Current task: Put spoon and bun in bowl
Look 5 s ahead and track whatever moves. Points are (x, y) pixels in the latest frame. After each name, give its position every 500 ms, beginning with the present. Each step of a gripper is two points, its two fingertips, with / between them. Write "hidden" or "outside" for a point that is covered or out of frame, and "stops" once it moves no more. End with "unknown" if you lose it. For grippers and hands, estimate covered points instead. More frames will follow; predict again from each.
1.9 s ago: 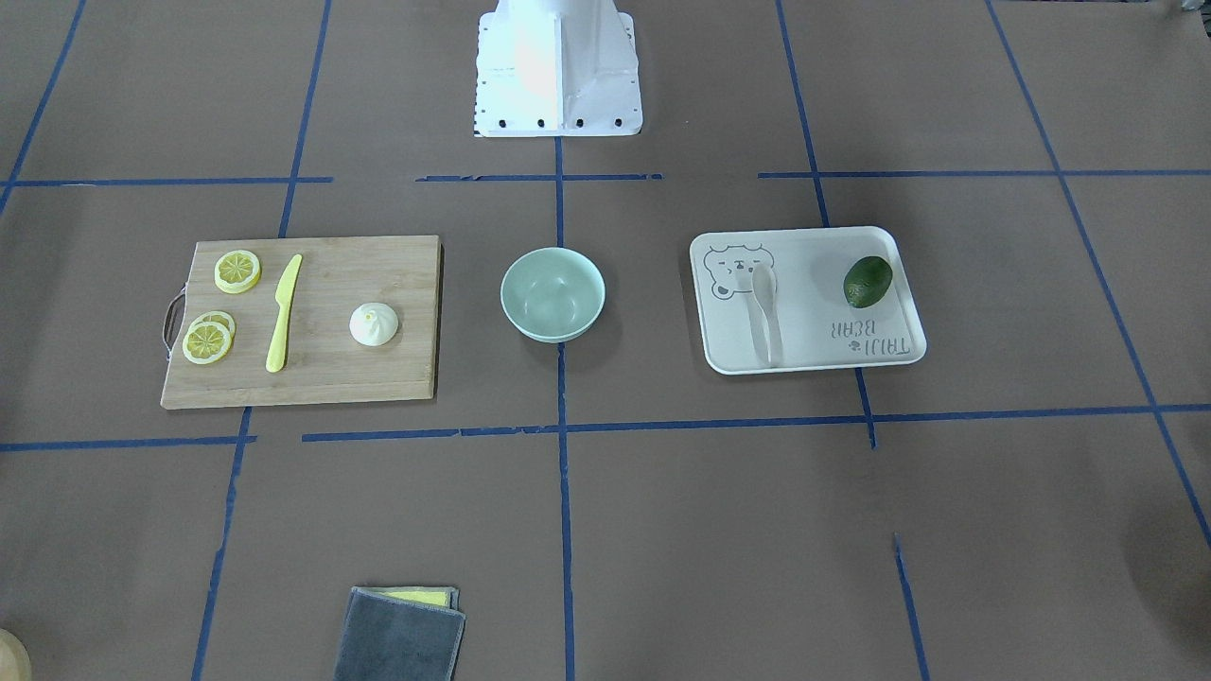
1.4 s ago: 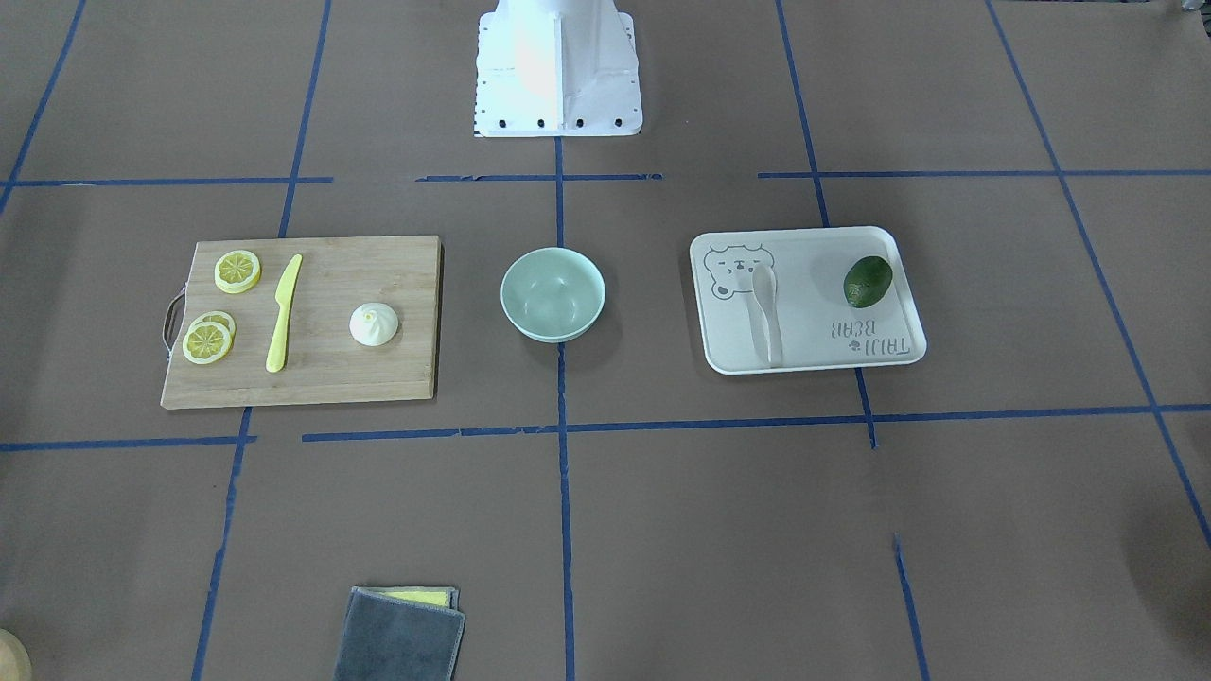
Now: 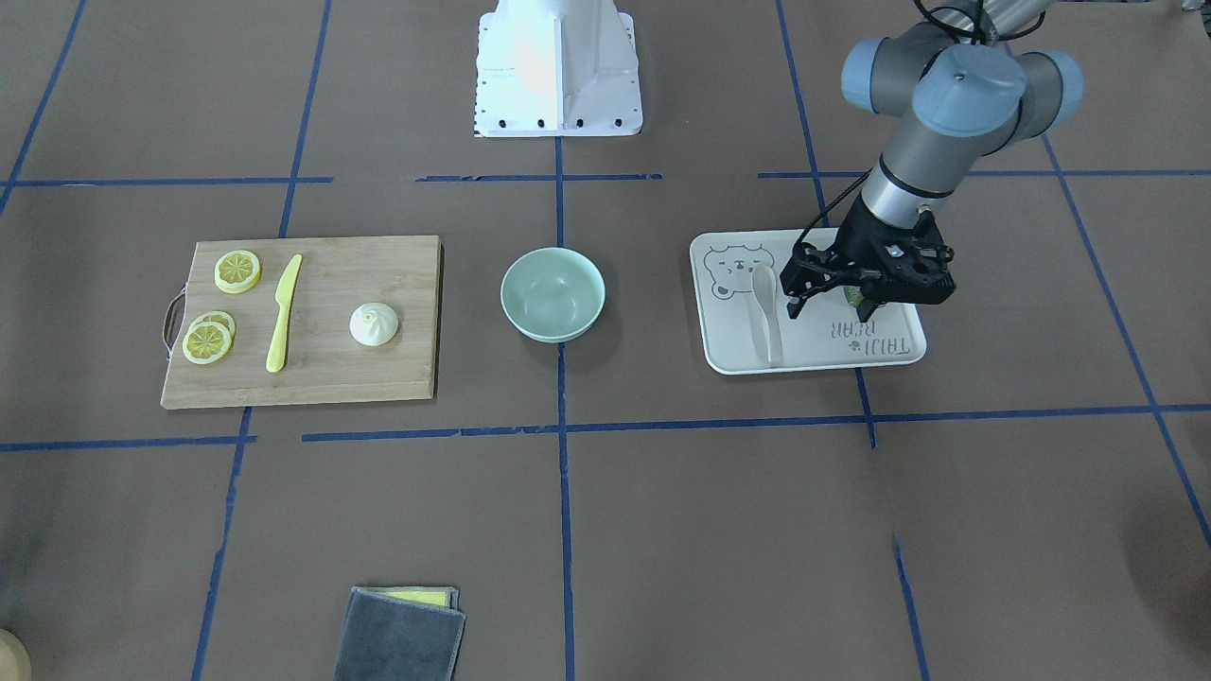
white spoon: (766, 310) (766, 310) (766, 310) (766, 310) (757, 305) (733, 290) (691, 283) (629, 285) (600, 294) (581, 304) (562, 315)
robot's left gripper: (859, 319)/(795, 315) (804, 329)/(750, 327) (790, 331)/(743, 329) (779, 333)/(752, 332) (771, 329)/(760, 329) (757, 304)/(746, 303) (684, 298)/(673, 299) (617, 316)/(608, 318) (578, 319)/(568, 319) (568, 321)/(557, 322) (585, 311)/(540, 314)
robot's right gripper: outside outside outside outside outside outside (133, 338)/(52, 339) (286, 333)/(211, 333) (348, 326)/(275, 326) (365, 325)/(294, 325) (384, 333)/(313, 333)

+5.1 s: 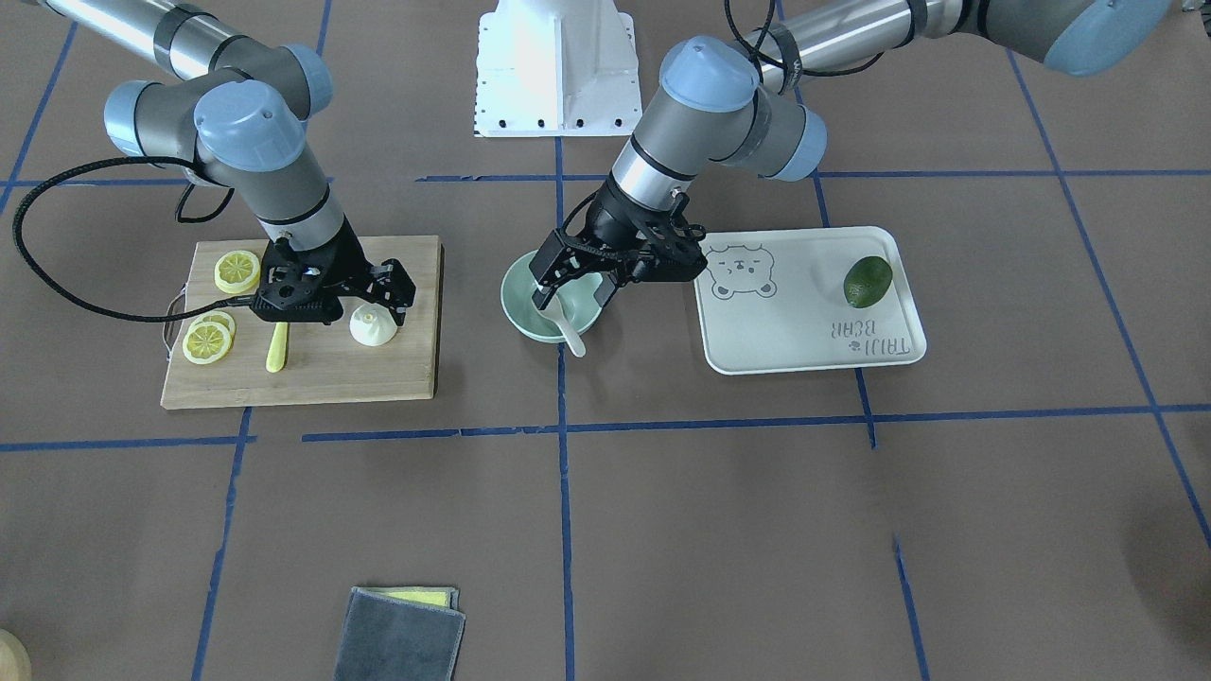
white bun: (375, 323) (375, 323) (408, 318) (464, 309) (515, 300) (534, 289) (544, 282) stops
robot's left gripper: (592, 308)/(539, 310) (646, 299)/(591, 302) (722, 308)/(666, 311) (873, 327)/(812, 323) (1012, 341)/(943, 332) (1117, 343)/(1040, 330) (1181, 351)/(1102, 338) outside/(1153, 331) outside outside outside
robot's right gripper: (386, 332)/(316, 333) (376, 336)/(340, 336) (372, 331)/(362, 331) (434, 318)/(425, 319) (517, 307)/(510, 309) (553, 295)/(539, 298) (587, 279)/(517, 292) (551, 295)/(475, 304) (379, 322)/(293, 333) (133, 334)/(35, 353) outside

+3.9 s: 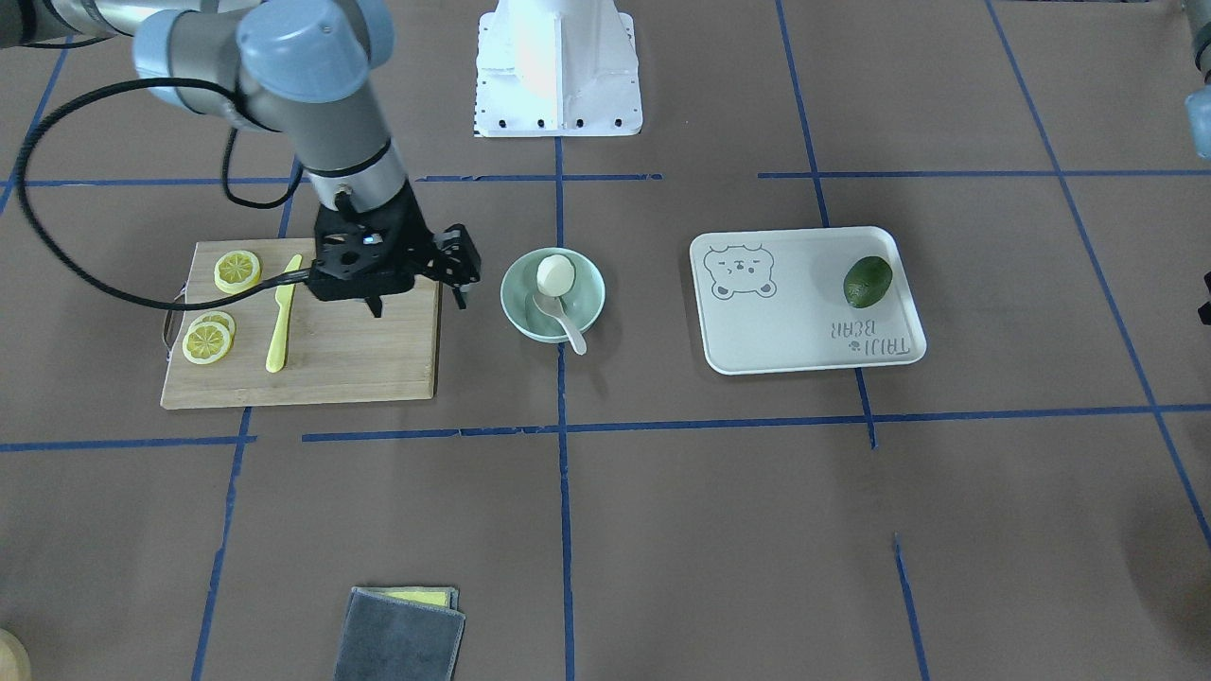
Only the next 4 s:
robot's left gripper: outside/(1208, 314) outside outside outside outside outside stops
robot's right gripper: (426, 318)/(343, 328) (192, 334)/(98, 351) outside outside outside stops

